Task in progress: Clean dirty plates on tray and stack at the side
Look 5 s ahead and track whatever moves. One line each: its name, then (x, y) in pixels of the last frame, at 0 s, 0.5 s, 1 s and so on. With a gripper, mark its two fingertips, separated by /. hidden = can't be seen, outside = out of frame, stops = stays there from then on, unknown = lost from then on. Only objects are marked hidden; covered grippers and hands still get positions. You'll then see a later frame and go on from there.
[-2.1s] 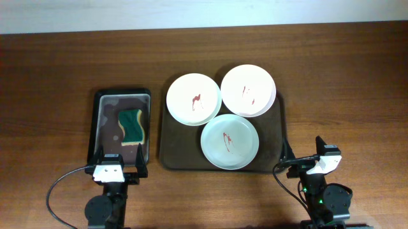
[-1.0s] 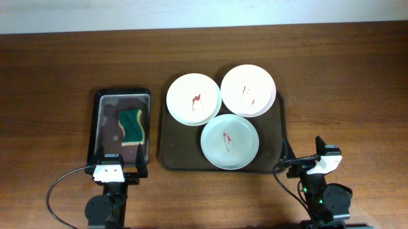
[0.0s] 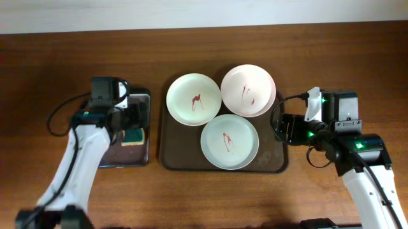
green and yellow sponge: (131, 127) (133, 131) (133, 134) (126, 114) (110, 71) (136, 126) (149, 113) (217, 136) (223, 139) (217, 138) (209, 139)
light blue plate: (229, 142) (229, 142) (227, 142) (224, 142) stops
cream plate: (194, 99) (194, 99) (193, 99) (191, 98) (191, 97) (191, 97) (191, 97) (191, 97) (189, 94) (188, 90) (188, 90)
small metal wash pan: (120, 128) (120, 128) (120, 128) (120, 128) (120, 128) (120, 128) (129, 128) stops
robot's left gripper: (114, 118)/(145, 114) (135, 131)/(135, 131) (135, 136)/(135, 136) (133, 133)/(133, 133) (112, 89)/(112, 89) (136, 126)/(136, 126) (150, 114)/(150, 114) (228, 136)/(228, 136) (218, 136)/(218, 136) (226, 142)/(226, 142) (208, 142)/(208, 142)
robot's right gripper: (274, 123)/(304, 126) (273, 127)/(303, 130) (250, 140)/(260, 141) (249, 142)/(249, 142) (249, 142)/(249, 142) (249, 141)/(249, 141) (249, 141)/(249, 141) (248, 141)/(249, 141) (245, 142)/(246, 142) (247, 144)/(247, 144) (246, 144)/(250, 145)

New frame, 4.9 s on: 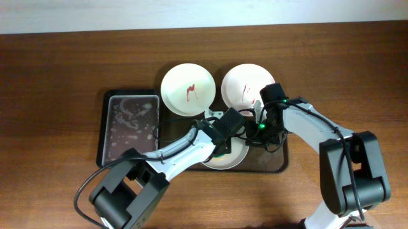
green and yellow sponge: (220, 142) (163, 127) (141, 123) (143, 128) (144, 132) stops
light blue plate: (220, 142) (224, 141) (245, 122) (242, 114) (241, 111) (246, 107) (278, 96) (327, 114) (322, 118) stops
robot's left gripper: (213, 145)/(213, 145) (162, 125)/(162, 125) (137, 126)/(148, 126) (134, 124)/(150, 124) (131, 130)/(150, 129) (139, 140)/(147, 139) (131, 128)/(159, 124) stops
robot's right gripper: (247, 144)/(247, 144) (246, 146)/(246, 146) (277, 123)/(277, 123) (268, 108)/(268, 108) (268, 107)/(268, 107) (268, 106)/(268, 106) (318, 102)/(318, 102) (351, 131)/(351, 131) (267, 90)/(283, 91) (207, 77)/(223, 69) (206, 88)/(213, 84)

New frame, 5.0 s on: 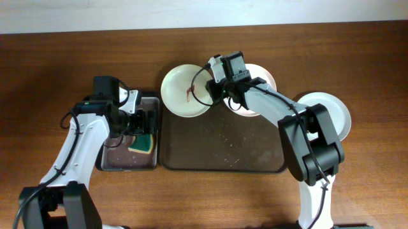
green and yellow sponge: (143, 135) (143, 135) (143, 135) (143, 138) (129, 117) (112, 90) (126, 103) (139, 116) (181, 130) (205, 136) (205, 136)
cream plate: (188, 91) (200, 139) (200, 140) stops
robot's left gripper: (132, 129)/(159, 126) (130, 130)/(158, 126) (127, 140)/(151, 137) (144, 141)/(146, 141) (132, 124)/(132, 124) (113, 107)/(113, 107) (134, 125)/(134, 125) (139, 126)/(139, 126) (185, 129)/(185, 129) (204, 145)/(204, 145) (203, 142)/(203, 142)
robot's right gripper: (206, 88)/(213, 84) (224, 129)/(224, 129) (226, 137)/(230, 136) (226, 137)/(230, 136) (226, 137)/(230, 136) (226, 137)/(230, 136) (227, 135)/(227, 135) (225, 135)/(228, 135) (226, 138)/(226, 138) stops

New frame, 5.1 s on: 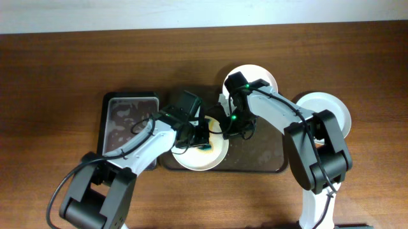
green and yellow sponge: (205, 135) (193, 137) (158, 117) (148, 131) (146, 135) stops
cream plate: (200, 142) (200, 142) (200, 142) (200, 142) (200, 142) (200, 142) (216, 125) (226, 111) (233, 99) (313, 100) (321, 113)
robot's left gripper: (206, 141)/(206, 141) (191, 145)/(191, 145) (162, 124)/(162, 124) (132, 141)/(159, 139) (148, 129)/(148, 129) (144, 144)/(144, 144) (127, 139)/(156, 137) stops
robot's right gripper: (225, 139)/(225, 139) (225, 139)/(225, 139) (225, 139)/(225, 139) (225, 139)/(225, 139) (225, 139)/(225, 139) (225, 139)/(225, 139) (237, 120)/(237, 120) (241, 105)/(241, 105) (248, 100)/(249, 100) (341, 114)/(341, 114) (296, 89)/(313, 95)

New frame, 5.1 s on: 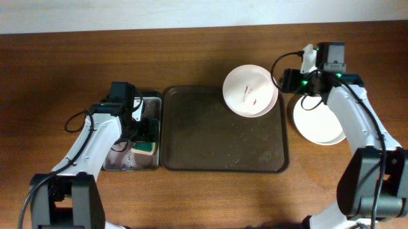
green and yellow sponge: (145, 137) (145, 137) (145, 137) (145, 137) (139, 126) (124, 101) (116, 89) (138, 120) (176, 128) (215, 128) (196, 123)
pale pink plate: (250, 91) (232, 106) (212, 122) (209, 123) stops
robot's left gripper: (127, 139)/(156, 137) (127, 139)/(156, 137) (127, 138)/(156, 137) (130, 134)/(156, 132) (143, 135)/(144, 135) (118, 109)/(118, 109) (117, 106)/(117, 106) (140, 120)/(140, 120) (186, 115)/(186, 115) (217, 128)/(217, 128) (194, 125)/(194, 125)
robot's right gripper: (280, 81)/(296, 83) (269, 96)/(269, 96) (229, 122)/(236, 122) (234, 121)/(234, 121) stops

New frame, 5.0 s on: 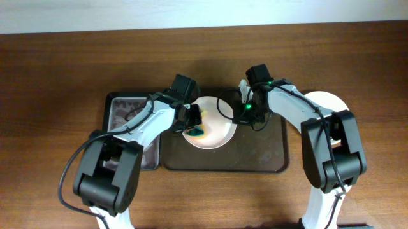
green and yellow sponge: (196, 123) (146, 126) (145, 132) (146, 136) (145, 138) (145, 137) (146, 131) stops
pale pink plate: (208, 123) (211, 129) (232, 114) (243, 103) (245, 97) (245, 97) (252, 90) (304, 91) (327, 108) (322, 116) (322, 116)
robot's left gripper: (194, 125)/(194, 125) (143, 125)/(143, 125) (144, 137)/(147, 136) (138, 148)/(150, 146) (131, 140)/(155, 136) (144, 134)/(145, 134) (127, 134)/(156, 130) (130, 144)/(159, 140) (130, 144)/(159, 140) (128, 139)/(159, 134) (120, 152)/(153, 148)
robot's right gripper: (234, 123)/(234, 123) (236, 130)/(236, 130) (265, 106)/(266, 106) (267, 92)/(267, 92) (269, 90)/(269, 90) (269, 90)/(269, 90) (269, 90)/(269, 90) (333, 98)/(333, 98) (350, 117)/(359, 124) (270, 124)/(298, 129) (283, 143)/(315, 143)

